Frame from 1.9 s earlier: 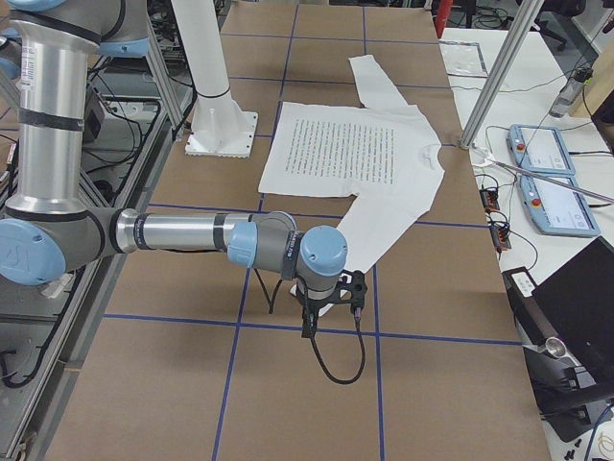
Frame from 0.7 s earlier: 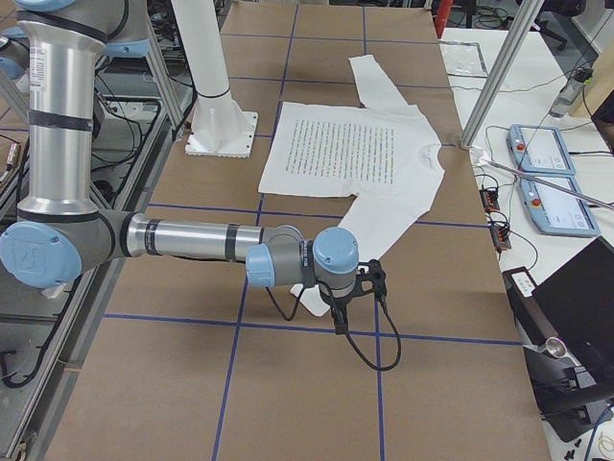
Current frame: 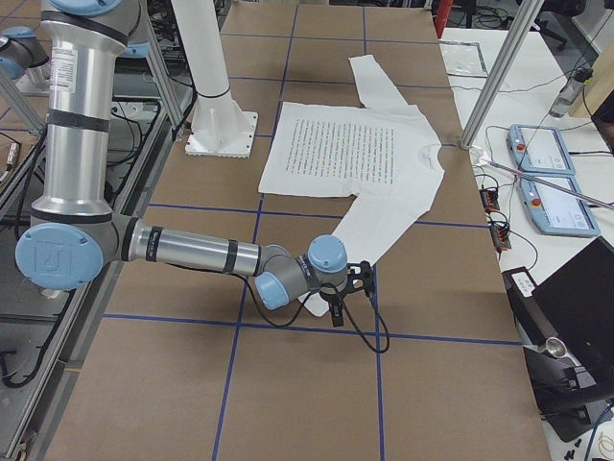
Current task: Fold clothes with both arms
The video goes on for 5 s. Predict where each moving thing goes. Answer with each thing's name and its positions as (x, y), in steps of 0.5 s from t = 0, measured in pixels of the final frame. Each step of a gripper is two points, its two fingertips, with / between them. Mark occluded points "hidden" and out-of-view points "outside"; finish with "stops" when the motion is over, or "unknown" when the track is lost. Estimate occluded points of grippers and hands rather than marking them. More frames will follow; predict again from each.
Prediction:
white long-sleeved printed shirt: (363, 169) (363, 169) (363, 169) (363, 169) (363, 169) (363, 168) (363, 167) (362, 164) (360, 157) (358, 151) (358, 149)
robot's right gripper: (333, 290)/(337, 320) (324, 287)/(327, 315) (319, 292)/(321, 320) (316, 299)/(318, 323) (316, 303)/(318, 319) (317, 307)/(317, 312) (313, 294)/(313, 295) (334, 242)/(334, 242) (376, 166)/(376, 167) (394, 91)/(394, 92) (383, 81)/(383, 82)

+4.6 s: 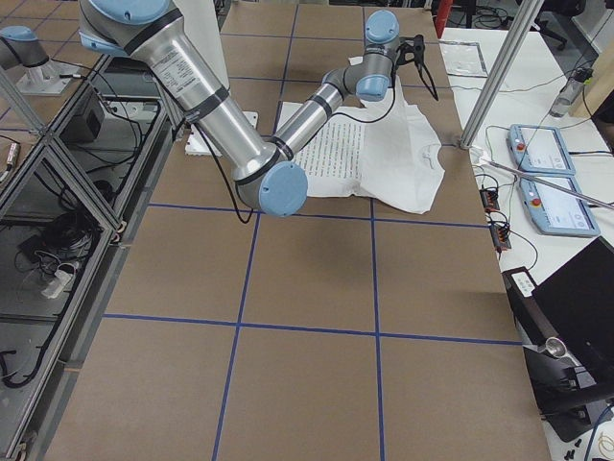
robot's left gripper: outside outside outside outside outside (371, 2)/(370, 10) (363, 37)/(364, 43) (358, 50)/(360, 58) stops
robot's right gripper: (393, 80)/(393, 80) (380, 87)/(380, 87) (382, 90)/(382, 90) (386, 89)/(386, 90) (387, 83)/(388, 95) (386, 79)/(386, 98) (387, 104)/(386, 120) (385, 139)/(387, 157) (383, 148)/(385, 168) stops

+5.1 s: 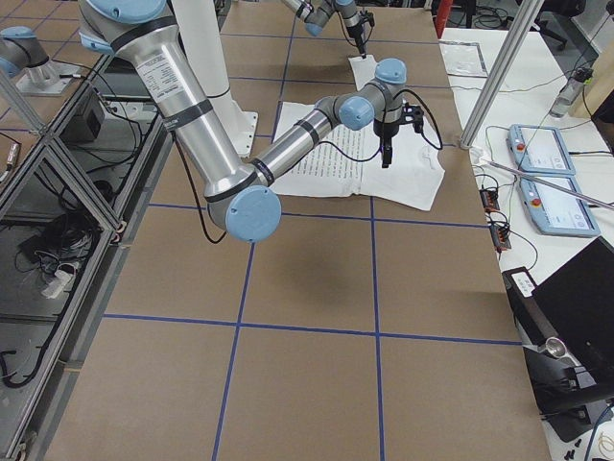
robot's left gripper: (362, 52)/(363, 59) (362, 53)/(363, 59) (361, 54)/(362, 60) (361, 56)/(362, 61) (362, 58)/(362, 58) (363, 54)/(363, 54) (373, 53)/(373, 54) (392, 62)/(392, 63) (411, 73)/(412, 73) (399, 101)/(399, 101) (385, 124)/(385, 124)
robot's right gripper: (382, 147)/(385, 167) (382, 147)/(385, 167) (382, 147)/(385, 167) (382, 147)/(385, 167) (382, 147)/(385, 167) (382, 147)/(384, 167) (373, 160)/(374, 181) (360, 183)/(362, 204) (352, 197)/(354, 219) stops

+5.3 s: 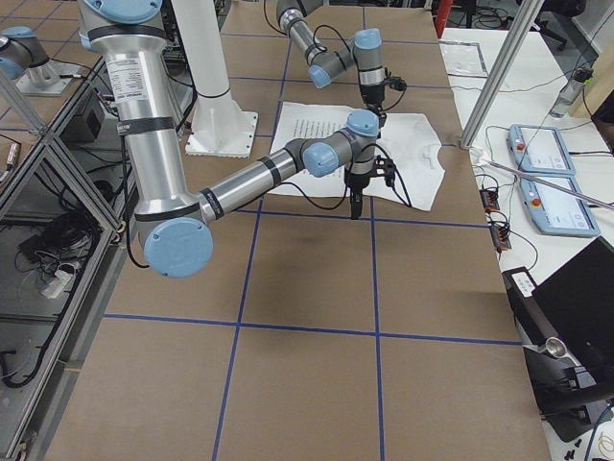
robot's left gripper: (377, 141)/(377, 142) (370, 156)/(374, 159) (375, 147)/(382, 153) (371, 122)/(375, 129) (358, 84)/(358, 91) (352, 75)/(351, 81) stops
robot's right gripper: (353, 197)/(354, 218) (353, 197)/(355, 218) (354, 191)/(356, 212) (344, 169)/(342, 190) (318, 158)/(314, 177) (292, 163)/(286, 180) (278, 171)/(271, 188) (272, 175)/(264, 191) (269, 178)/(262, 193) stops

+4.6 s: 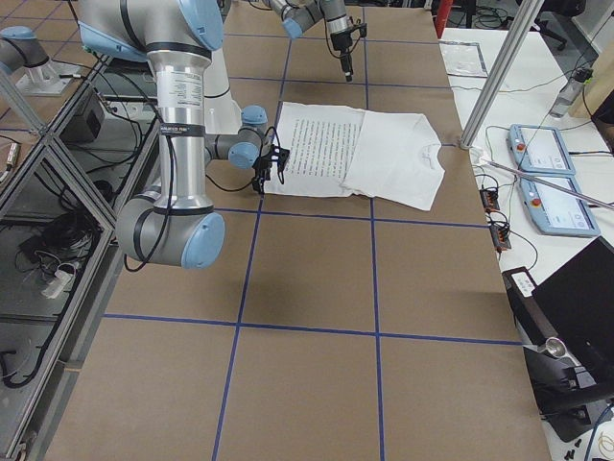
robot's left gripper: (351, 76)/(350, 82) (351, 76)/(350, 82) (351, 76)/(350, 82) (351, 76)/(350, 82) (350, 75)/(349, 81) (328, 78)/(329, 84) (305, 91)/(308, 100) (296, 96)/(297, 105) (289, 100)/(291, 108) stops
robot's right gripper: (268, 181)/(262, 194) (267, 183)/(261, 195) (266, 184)/(262, 194) (264, 189)/(264, 189) (265, 182)/(265, 183) (270, 169)/(270, 170) (274, 163)/(274, 163) stops

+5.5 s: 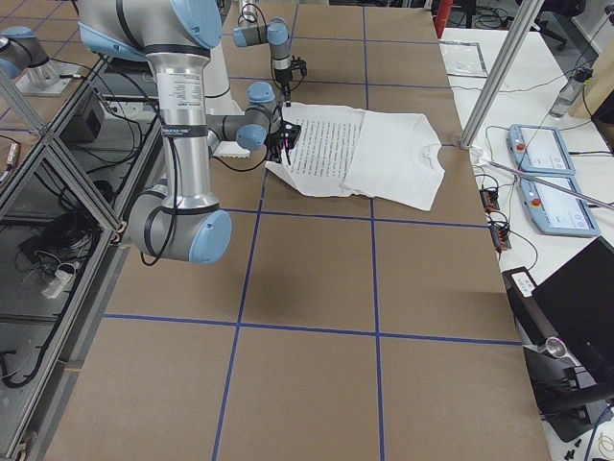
white long-sleeved printed shirt: (358, 155) (355, 152) (351, 148) (326, 139) (325, 138) (332, 139) (340, 141) (343, 141) (347, 141) stops
robot's left gripper: (288, 105)/(288, 107) (287, 104)/(287, 105) (276, 93)/(276, 93) (252, 75)/(252, 75) (244, 68)/(244, 69) (283, 60)/(283, 60) (310, 56)/(310, 56) (330, 64)/(330, 64) (345, 69)/(345, 70) (358, 77)/(358, 77) (368, 88)/(368, 88)
robot's right gripper: (280, 162)/(279, 163) (281, 161)/(281, 162) (271, 145)/(271, 146) (244, 130)/(243, 131) (238, 123)/(238, 123) (265, 129)/(265, 129) (304, 135)/(303, 136) (339, 136)/(338, 137) (358, 139)/(358, 140) (375, 143)/(375, 143) (382, 154)/(382, 154)

